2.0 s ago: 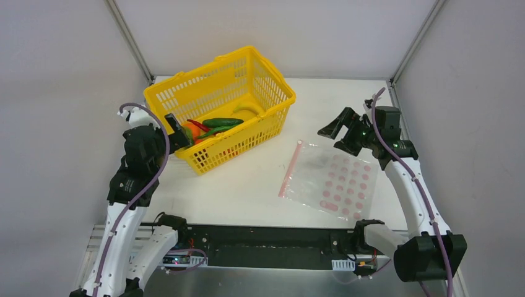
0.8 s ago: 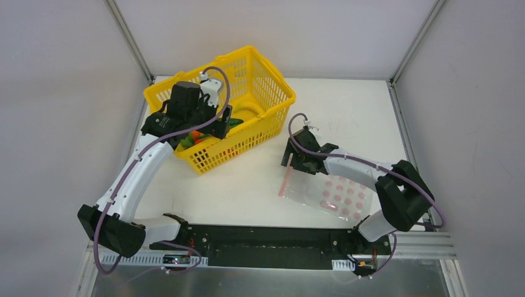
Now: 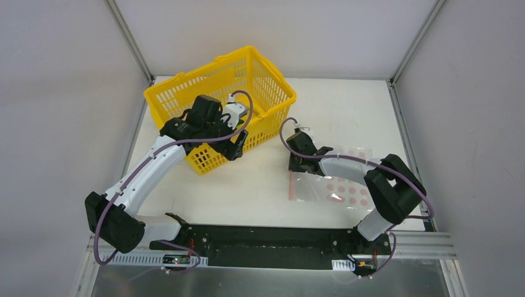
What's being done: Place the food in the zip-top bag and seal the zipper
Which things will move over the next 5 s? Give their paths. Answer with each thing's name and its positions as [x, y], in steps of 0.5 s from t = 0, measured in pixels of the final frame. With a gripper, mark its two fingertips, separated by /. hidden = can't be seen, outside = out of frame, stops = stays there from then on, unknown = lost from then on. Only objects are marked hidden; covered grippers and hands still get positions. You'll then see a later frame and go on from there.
clear zip-top bag with pink dots: [330, 176] [322, 172] [318, 176] [318, 177] [318, 179] [318, 180] [320, 185] [319, 189] [317, 184] [312, 174] [315, 170]
robot's left gripper: [227, 141]/[243, 154] [227, 130]/[246, 144] [252, 153]/[267, 171] [274, 179]/[292, 190] [283, 182]/[295, 187] [289, 183]/[296, 185] [290, 181]/[290, 181] [290, 178]/[290, 178] [289, 175]/[289, 175] [276, 162]/[276, 162] [278, 157]/[295, 163]
robot's right gripper: [292, 166]/[292, 166] [292, 166]/[292, 166] [289, 172]/[289, 172] [295, 169]/[295, 169] [297, 170]/[297, 170] [296, 170]/[296, 170] [299, 173]/[299, 173] [298, 175]/[300, 176] [301, 169]/[301, 169] [316, 160]/[316, 160] [315, 155]/[315, 155]

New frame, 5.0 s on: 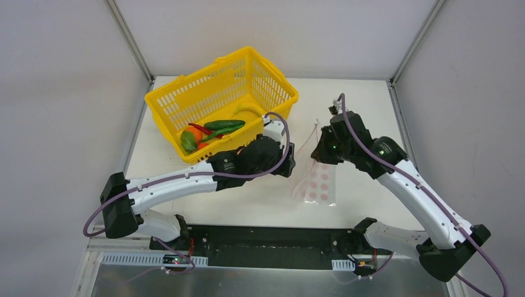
clear zip-top bag with pink dots: [315, 170] [310, 163] [308, 165] [305, 163] [301, 161] [302, 153] [317, 158] [315, 158] [312, 155] stops
robot's left gripper: [277, 156]/[294, 162] [275, 150]/[295, 160] [285, 155]/[294, 160] [292, 157]/[293, 157] [295, 155]/[295, 155] [281, 149]/[281, 149] [294, 151]/[294, 151] [276, 153]/[294, 157] [270, 140]/[293, 150] [211, 96]/[238, 102] [206, 112]/[224, 118]
robot's right gripper: [314, 155]/[314, 155] [307, 154]/[307, 154] [304, 155]/[304, 155] [305, 158]/[306, 158] [301, 161]/[304, 162] [318, 151]/[318, 151] [326, 153]/[326, 153] [311, 153]/[311, 153] [306, 150]/[306, 150] [305, 151]/[305, 151] [302, 154]/[302, 154]

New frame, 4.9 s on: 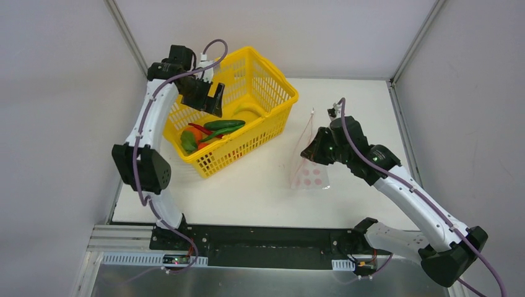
long green chili pepper: [221, 133] [221, 135] [226, 139] stops
red chili pepper: [205, 130] [210, 135] [214, 140] stops
orange and green fruit: [190, 139] [193, 142] [196, 148] stops
orange-red carrot: [206, 145] [209, 150] [214, 157] stops
robot's left gripper: [204, 108]/[223, 114] [229, 133]/[245, 140] [225, 127]/[243, 133] [214, 135]/[230, 141] [215, 145]/[227, 149] [223, 150]/[223, 150] [220, 136]/[226, 138] [218, 146]/[228, 149] [222, 151]/[222, 151] [215, 142]/[226, 145] [217, 146]/[229, 149]

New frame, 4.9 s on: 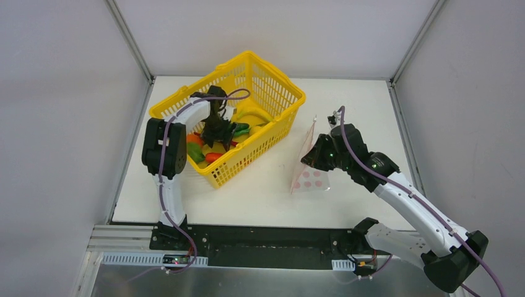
clear zip-top bag with pink dots: [310, 162] [310, 162] [310, 162] [310, 162] [311, 162] [312, 164] [312, 166] [304, 173] [299, 177] stops
robot's left gripper: [215, 146]/[229, 150] [227, 151]/[228, 151] [228, 135]/[236, 141] [239, 147]/[244, 156] [240, 152]/[243, 156] [240, 149]/[240, 149] [231, 152]/[238, 160] [229, 156]/[236, 164] [226, 152]/[234, 162] [215, 132]/[231, 143] [218, 138]/[236, 150]
robot's right gripper: [303, 159]/[303, 159] [302, 159]/[302, 159] [303, 159]/[303, 159] [303, 160]/[304, 160] [303, 160]/[304, 160] [304, 161]/[304, 161] [304, 161]/[305, 161] [304, 161]/[305, 161] [300, 168]/[303, 169] [288, 180]/[294, 183] [281, 179]/[285, 182]

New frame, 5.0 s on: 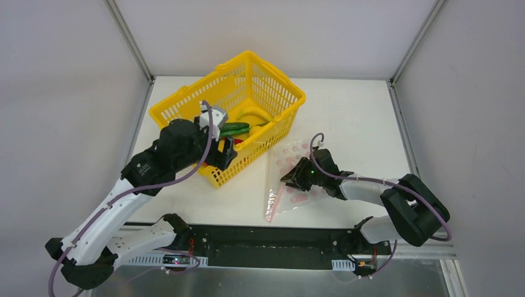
clear zip-top bag with pink dots: [299, 177] [299, 176] [303, 176] [305, 175] [306, 173] [308, 171] [309, 170] [315, 167] [323, 166] [327, 167] [327, 168]
robot's left gripper: [221, 140]/[238, 152] [261, 179]/[274, 197] [271, 176]/[287, 192] [274, 179]/[288, 189] [278, 184]/[281, 186] [281, 180]/[282, 180] [283, 179]/[283, 180] [277, 172]/[277, 172] [290, 167]/[290, 167] [289, 164]/[297, 166] [299, 158]/[307, 161]
robot's right gripper: [281, 179]/[285, 182] [281, 177]/[281, 177] [287, 173]/[287, 173] [289, 172]/[289, 172] [291, 168]/[291, 168] [294, 165]/[298, 168] [295, 169]/[298, 171] [301, 163]/[301, 163] [321, 162]/[321, 162] [322, 161]/[322, 161] [311, 161]/[311, 161]

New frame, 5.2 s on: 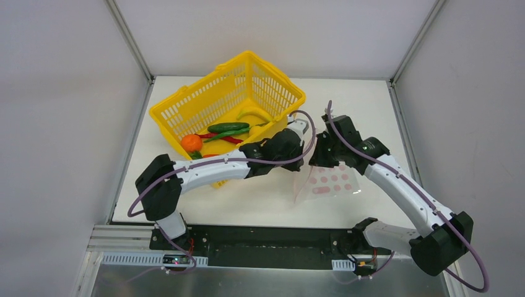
clear zip-top bag with pink dots: [326, 169] [330, 170] [331, 166] [332, 163] [334, 159] [334, 156] [333, 158] stops
robot's left gripper: [303, 161]/[303, 161] [307, 163]/[308, 163] [296, 160]/[296, 160] [294, 158]/[300, 160] [291, 155]/[307, 161] [272, 139]/[293, 154] [209, 99]/[230, 115] [221, 120]/[234, 134] [224, 122]/[235, 135] [230, 126]/[238, 139] [231, 129]/[240, 139]
robot's right gripper: [311, 162]/[311, 162] [307, 167]/[311, 167] [323, 158]/[323, 158] [333, 156]/[333, 156] [326, 153]/[326, 153] [324, 152]/[324, 152] [323, 153]/[323, 153] [322, 153]/[322, 153] [318, 154]/[318, 154] stops

